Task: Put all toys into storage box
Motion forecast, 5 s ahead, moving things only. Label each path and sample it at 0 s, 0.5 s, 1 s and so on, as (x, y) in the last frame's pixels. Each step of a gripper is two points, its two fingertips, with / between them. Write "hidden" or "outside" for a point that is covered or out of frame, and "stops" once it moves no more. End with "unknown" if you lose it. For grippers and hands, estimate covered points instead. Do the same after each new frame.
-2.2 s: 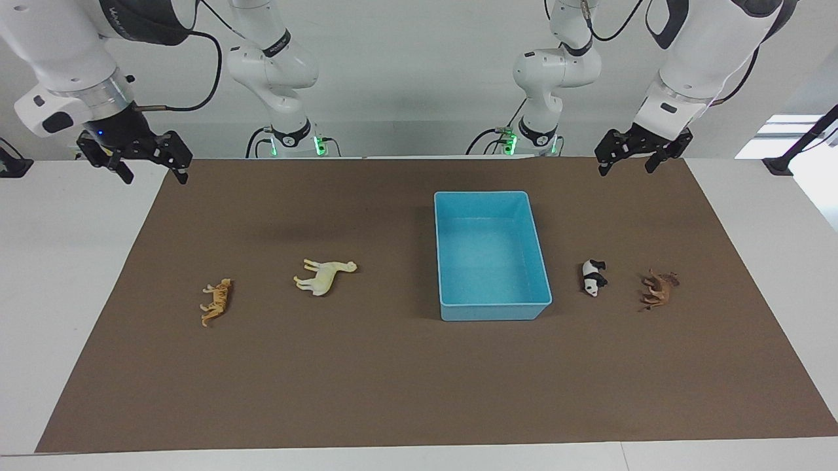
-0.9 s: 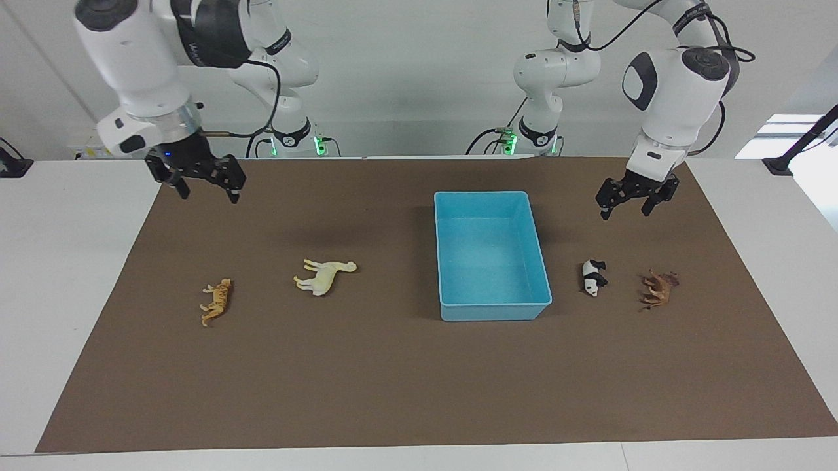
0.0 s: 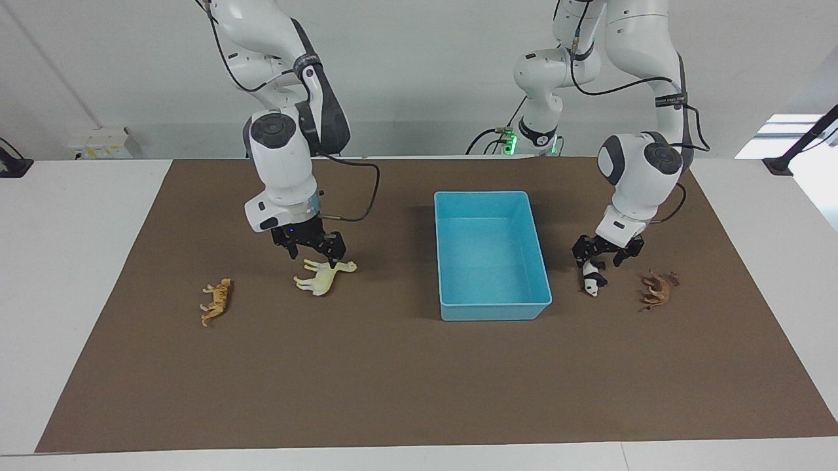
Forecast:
cream toy llama: (323, 276) (323, 276) (323, 277) (323, 278) (318, 271) (304, 254) (337, 222) (414, 209) (450, 238) (465, 254) (463, 252)
toy panda: (593, 277) (593, 277) (594, 279) (595, 280) (554, 260) (499, 245) (486, 254) stops
robot's left gripper: (581, 266)/(614, 265) (577, 268)/(609, 267) (582, 272)/(600, 272) (584, 271)/(602, 270) (549, 236)/(569, 232) (489, 227)/(520, 220) (562, 232)/(599, 226) (649, 256)/(689, 255) (673, 271)/(714, 269) (660, 288)/(698, 287) (657, 287)/(695, 286)
robot's right gripper: (298, 259)/(333, 267) (309, 267)/(342, 277) (311, 274)/(343, 283) (317, 279)/(339, 286) (320, 278)/(333, 284) (296, 249)/(312, 254) (322, 212)/(340, 215) (424, 204)/(441, 207) (456, 245)/(472, 247) (448, 240)/(479, 246) (388, 239)/(429, 247)

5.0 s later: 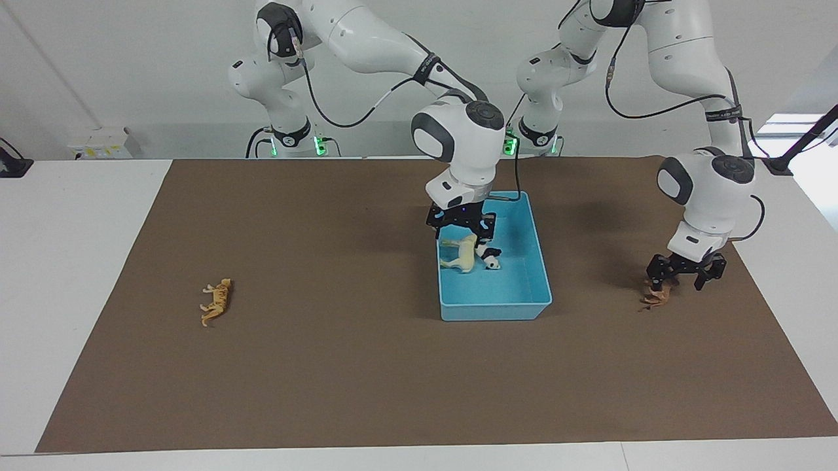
orange toy tiger: (216, 301) (216, 301) (216, 301) (216, 301) (216, 301) (213, 302) (211, 304) (226, 288) (260, 259) (375, 221) (443, 225)
brown toy lion: (657, 289) (657, 289) (657, 289) (657, 289) (657, 289) (661, 287) (619, 267) (556, 264) (508, 285) stops
robot's left gripper: (657, 287)/(695, 286) (653, 285)/(690, 285) (649, 284)/(685, 283) (657, 285)/(685, 284) (658, 285)/(684, 283) (660, 284)/(687, 281) (600, 251)/(626, 244) (496, 246)/(519, 236) (503, 242)/(534, 228) (564, 211)/(599, 197) (594, 180)/(636, 174)
robot's right gripper: (402, 238)/(442, 247) (263, 251)/(310, 257) (202, 275)/(244, 279) (191, 281)/(230, 281) (196, 294)/(235, 292) (205, 302)/(228, 301) (214, 302)/(227, 302) (207, 287)/(222, 286) (266, 253)/(281, 254) (373, 220)/(388, 221) (449, 229)/(463, 230)

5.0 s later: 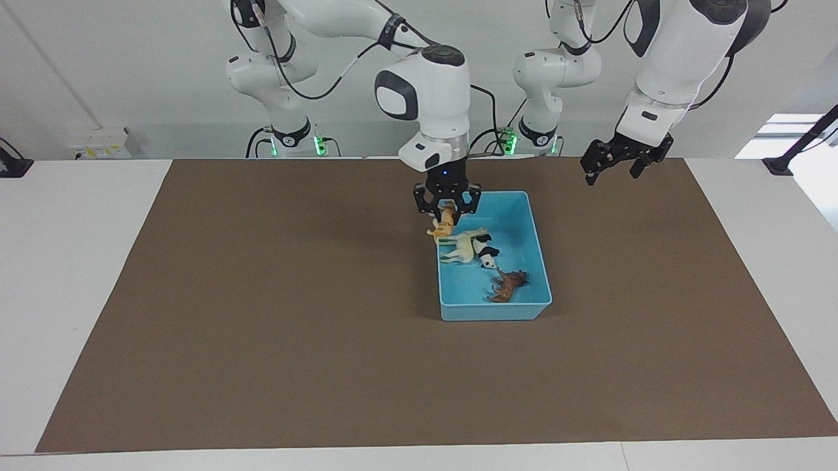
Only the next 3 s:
orange toy tiger: (443, 225) (463, 249) (478, 272) stops
robot's left gripper: (593, 181)/(634, 174) (596, 177)/(638, 173) (594, 178)/(637, 176) (593, 180)/(637, 178) (597, 179)/(641, 178) (606, 178)/(650, 176) (615, 177)/(659, 175)
robot's right gripper: (443, 226)/(457, 226) (473, 266)/(490, 266) (442, 261)/(481, 265) (297, 245)/(346, 248) (177, 210)/(228, 210) (177, 167)/(227, 169) (170, 178)/(218, 181)

